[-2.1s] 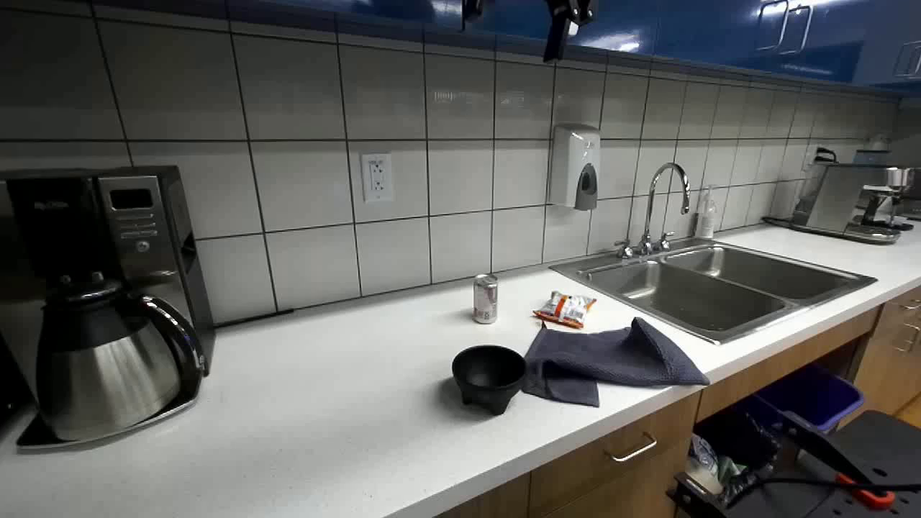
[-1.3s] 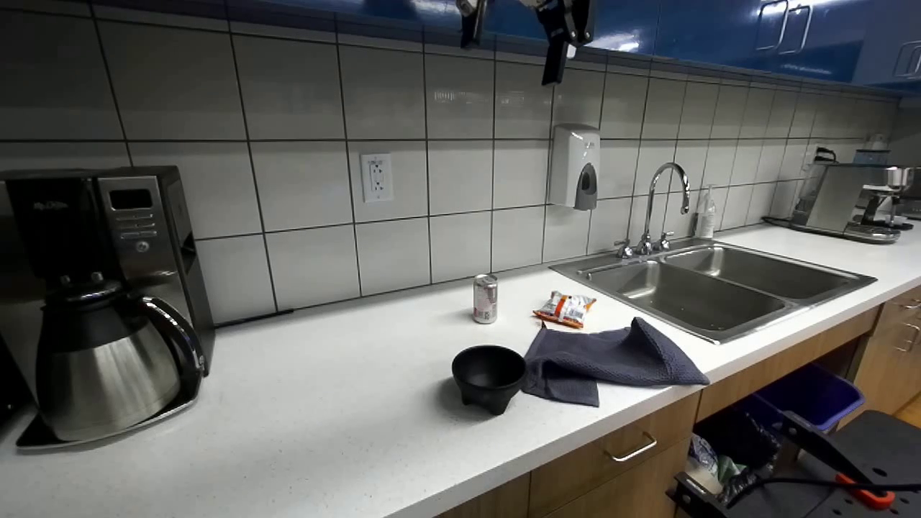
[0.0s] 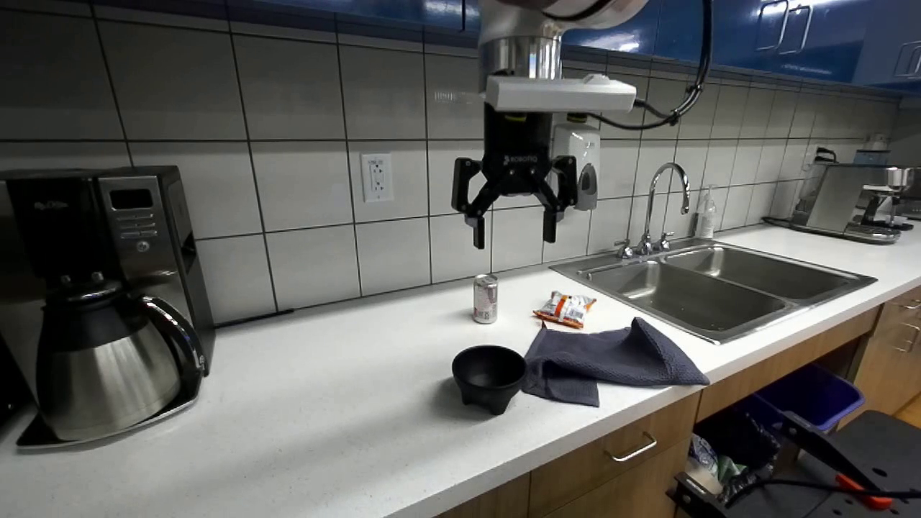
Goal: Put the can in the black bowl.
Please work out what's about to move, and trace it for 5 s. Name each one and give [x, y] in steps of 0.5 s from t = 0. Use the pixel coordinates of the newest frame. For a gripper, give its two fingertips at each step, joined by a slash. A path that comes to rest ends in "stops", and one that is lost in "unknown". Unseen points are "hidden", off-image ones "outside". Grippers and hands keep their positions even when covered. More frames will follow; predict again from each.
gripper: [544, 239]/[482, 246] [534, 278]/[477, 287] [520, 294]/[468, 302] [512, 289]/[466, 294] [518, 288]/[476, 292] [514, 292]/[474, 294] stops

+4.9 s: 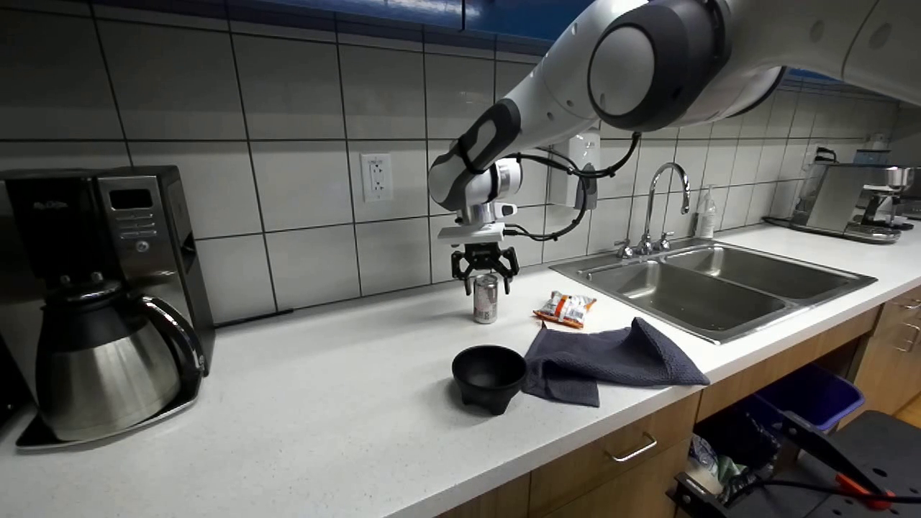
silver soda can: [485, 299] [485, 299] [485, 299] [485, 299] [486, 299] [485, 287] [483, 272] [483, 261] [491, 269] [500, 282] [499, 291]
gripper: [507, 293]/[471, 295] [507, 294]/[471, 296] [507, 294]/[471, 296] [507, 294]/[471, 297] [500, 297]/[475, 298] [496, 289]/[473, 289] [496, 269]/[472, 267] [496, 261]/[470, 258] [507, 269]/[478, 268] [517, 281]/[484, 280] [518, 290]/[485, 292]

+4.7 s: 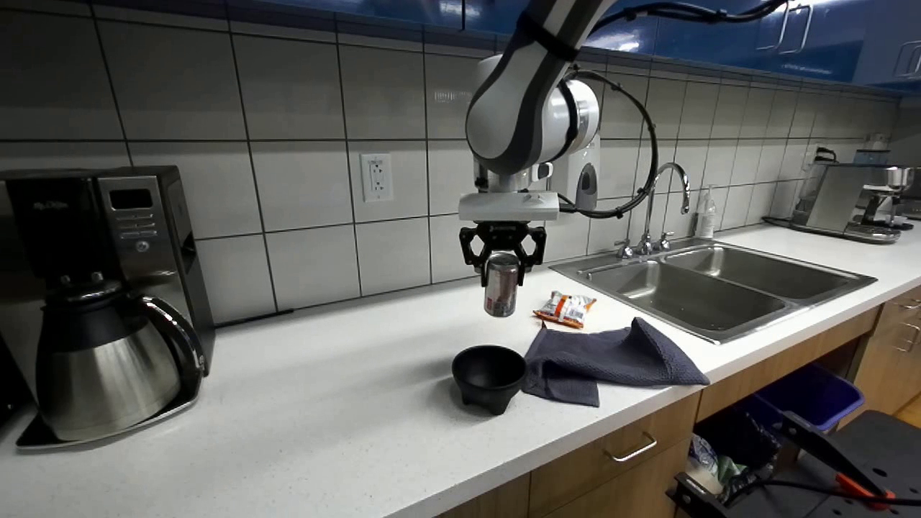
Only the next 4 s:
silver soda can: [501, 285] [498, 297] [495, 310] [494, 326] [494, 344] [493, 353] [493, 357] stops
gripper: [518, 284]/[485, 285] [515, 294]/[480, 297] [512, 307]/[477, 311] [511, 320]/[475, 325] [512, 341]/[476, 348] [511, 346]/[475, 352] [508, 352]/[473, 359] [512, 345]/[465, 354] [505, 322]/[454, 329]

